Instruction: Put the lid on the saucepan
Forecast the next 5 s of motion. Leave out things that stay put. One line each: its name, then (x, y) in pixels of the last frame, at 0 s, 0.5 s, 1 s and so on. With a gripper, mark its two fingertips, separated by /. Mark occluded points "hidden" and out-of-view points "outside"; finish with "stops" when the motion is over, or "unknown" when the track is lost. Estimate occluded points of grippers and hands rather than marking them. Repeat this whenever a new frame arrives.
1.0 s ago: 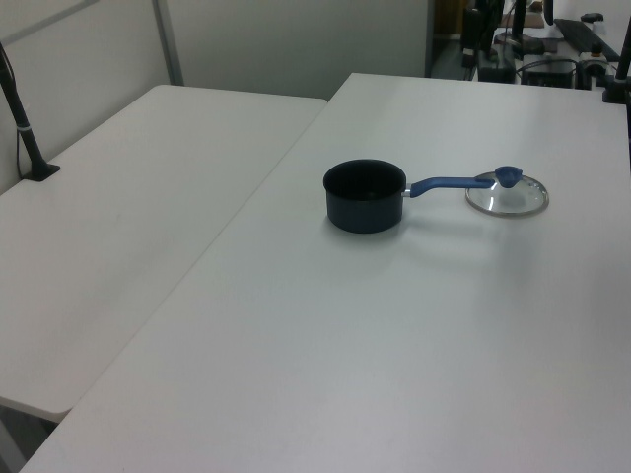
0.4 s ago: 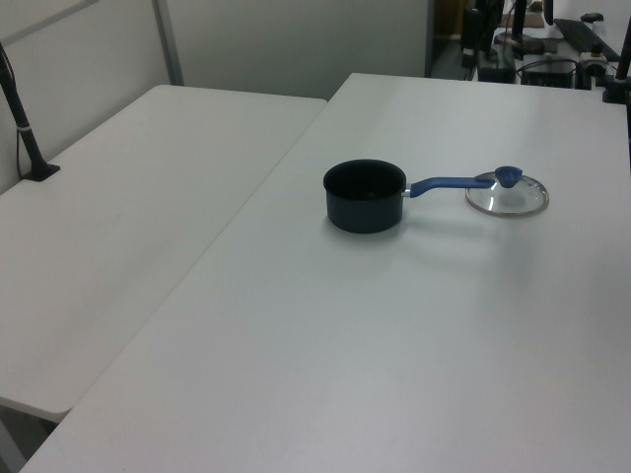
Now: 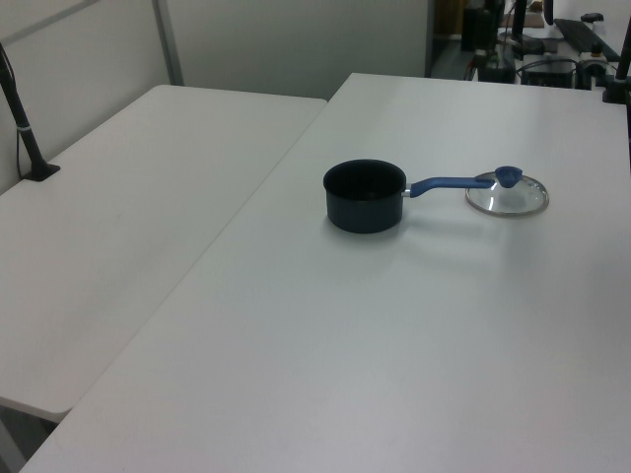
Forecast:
glass lid with blue knob: (507, 193) (507, 193) (507, 193) (498, 195) (495, 195) (495, 195) (495, 194) (492, 174) (469, 127) (416, 110) (370, 151)
gripper: (491, 50)/(482, 69) (514, 111)/(511, 132) (521, 154)/(518, 175) (513, 165)/(508, 184) (502, 149)/(496, 165) (496, 165)/(490, 182) (500, 174)/(496, 191) (500, 181)/(498, 191) (488, 102)/(483, 110) (418, 115)/(407, 120) (382, 150)/(368, 155)

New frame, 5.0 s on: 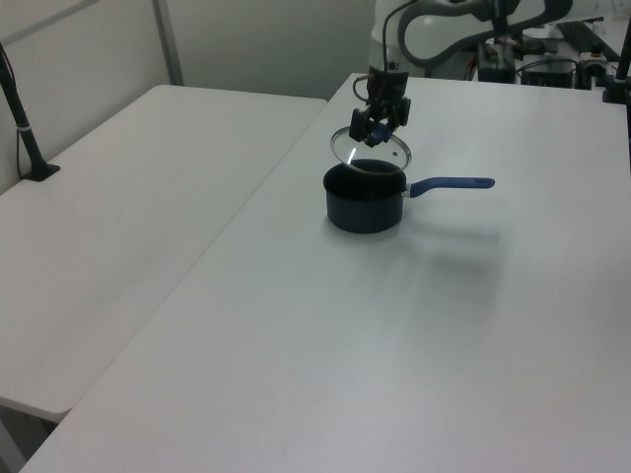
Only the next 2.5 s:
glass lid with blue knob: (371, 150) (366, 164) (367, 176) stops
gripper: (382, 148)/(369, 153) (377, 162)/(363, 167) (380, 168)/(357, 176) (394, 125)/(362, 134) (484, 33)/(452, 41) (495, 35)/(475, 52)

